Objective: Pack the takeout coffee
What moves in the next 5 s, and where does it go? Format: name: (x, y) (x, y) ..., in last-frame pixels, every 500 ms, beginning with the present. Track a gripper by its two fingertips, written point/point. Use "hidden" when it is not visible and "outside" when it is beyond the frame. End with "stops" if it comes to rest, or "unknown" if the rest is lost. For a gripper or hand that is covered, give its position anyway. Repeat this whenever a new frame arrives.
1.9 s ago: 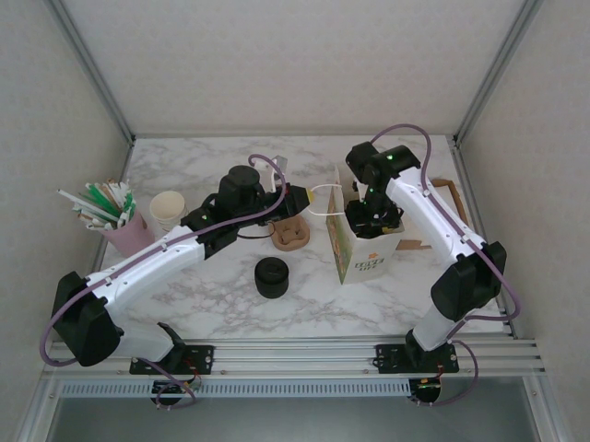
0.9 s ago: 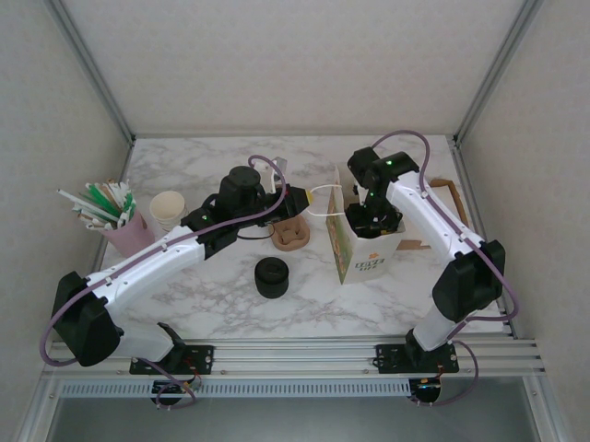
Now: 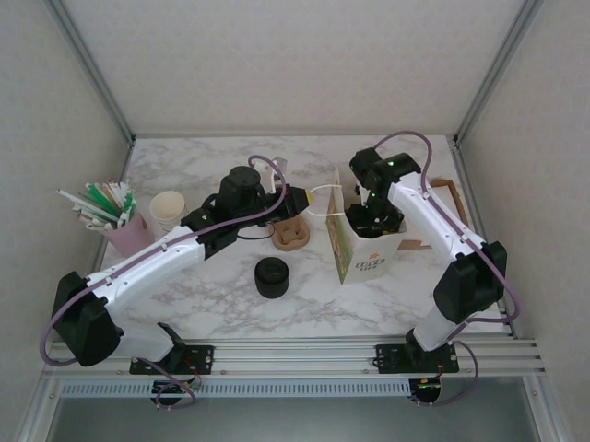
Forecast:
brown carrier with black-lidded coffee cup: (366, 225) (366, 226) (366, 226) (366, 226) (365, 230) (365, 234) stops

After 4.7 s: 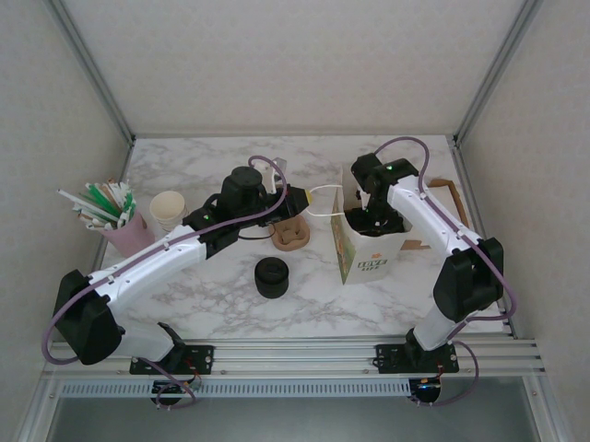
robot's left gripper: (310, 197)/(310, 197) (310, 198)/(310, 197) (310, 197)/(310, 197) (312, 198)/(312, 198) (312, 199)/(313, 199) (312, 199)/(313, 199) (312, 199)/(313, 199) (313, 197)/(313, 197) (310, 191)/(317, 188) (301, 191)/(323, 184) (287, 182)/(309, 174)
robot's right gripper: (353, 239)/(385, 236) (353, 236)/(387, 233) (353, 232)/(388, 230) (355, 229)/(391, 227) (357, 224)/(393, 222) (363, 220)/(392, 219) (368, 216)/(393, 215) (371, 212)/(393, 211) (374, 208)/(397, 207) (381, 208)/(405, 207) (391, 212)/(418, 213)

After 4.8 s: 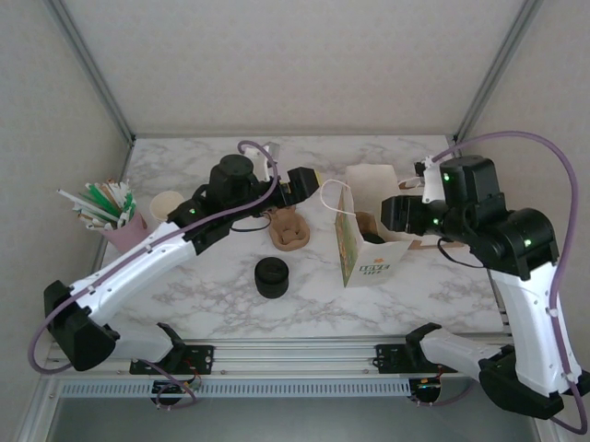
robot's left gripper: (295, 186)/(318, 178) (272, 188)/(293, 182) (249, 205)/(270, 202) (240, 215)/(264, 210) (220, 210)/(247, 199) (165, 182)/(192, 163) (120, 193)/(141, 176) (119, 200)/(130, 193) (125, 201)/(133, 196) stops
robot's right gripper: (386, 208)/(411, 208) (395, 224)/(427, 227) (396, 251)/(425, 260) (388, 250)/(413, 258) (370, 241)/(394, 239) (331, 225)/(353, 218) (274, 222)/(301, 209) (263, 222)/(293, 209) (267, 221)/(296, 209) stops

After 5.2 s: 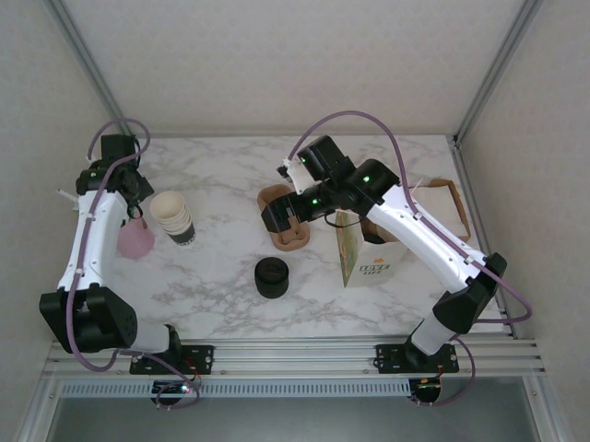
green wrapped straw: hidden hidden hidden hidden hidden (112, 192) (121, 157) (169, 118) (260, 112) (318, 132) (376, 152)
robot's left gripper: (126, 197)/(129, 195) (120, 191)/(122, 190) (121, 195)/(128, 191) (124, 194)/(129, 191) (125, 192)/(125, 192) (110, 170)/(110, 170) (116, 138)/(116, 138) (146, 101)/(147, 101) (242, 94)/(242, 94) (356, 104)/(357, 104) (374, 131)/(374, 131)
robot's right gripper: (268, 222)/(298, 210) (269, 222)/(299, 210) (269, 222)/(299, 210) (269, 222)/(299, 211) (270, 223)/(300, 211) (269, 221)/(299, 209) (275, 205)/(305, 193) (312, 184)/(348, 172) (394, 190)/(436, 188) (420, 216)/(463, 220) (416, 222)/(459, 226)

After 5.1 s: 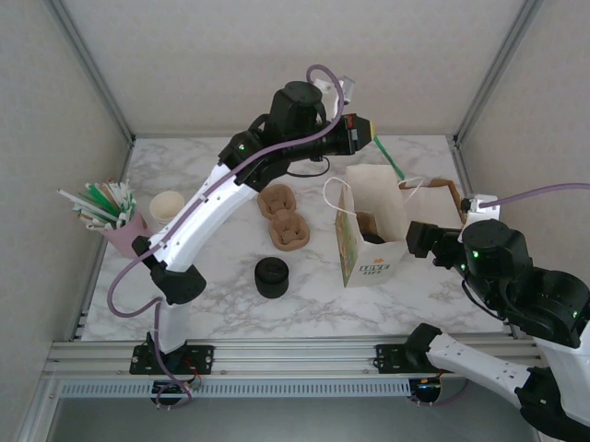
green wrapped straw: (387, 156) (375, 150) (367, 163) (363, 188) (358, 210) stops
robot's left gripper: (373, 130)/(373, 130) (363, 122)/(363, 122) (367, 143)/(367, 143) (365, 165)/(365, 165) (358, 159)/(374, 159) (321, 141)/(357, 142) (279, 157)/(313, 157) (254, 156)/(282, 149) (249, 175)/(274, 165) (266, 185)/(291, 175) (279, 188)/(302, 179)
robot's right gripper: (416, 222)/(460, 226) (412, 220)/(455, 224) (406, 218)/(449, 222) (397, 217)/(440, 219) (387, 219)/(430, 218) (371, 202)/(413, 202) (369, 161)/(405, 170) (418, 142)/(447, 166) (433, 172)/(462, 195) (424, 195)/(441, 205) (419, 209)/(435, 217)

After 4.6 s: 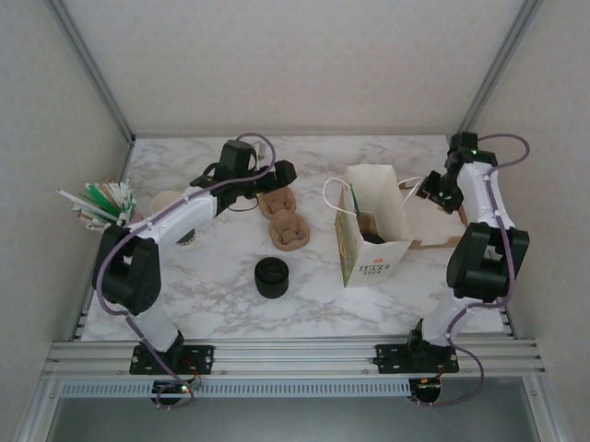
white paper napkin: (431, 215) (431, 215) (431, 215) (431, 215) (430, 215) (430, 214) (436, 205) (459, 168) (464, 134) (430, 142) (388, 160)
robot's left gripper: (268, 184)/(293, 173) (280, 188)/(304, 179) (282, 187)/(305, 178) (283, 188)/(307, 180) (283, 188)/(307, 180) (283, 187)/(307, 179) (284, 183)/(308, 174) (282, 164)/(308, 159) (270, 153)/(296, 152) (266, 163)/(290, 162) (285, 187)/(302, 185)
robot's right gripper: (424, 198)/(439, 207) (417, 211)/(434, 219) (412, 219)/(430, 227) (414, 219)/(426, 223) (417, 215)/(427, 219) (419, 214)/(426, 217) (433, 203)/(433, 203) (457, 175)/(457, 175) (467, 147)/(467, 147) (407, 148)/(407, 148) (383, 171)/(383, 171)

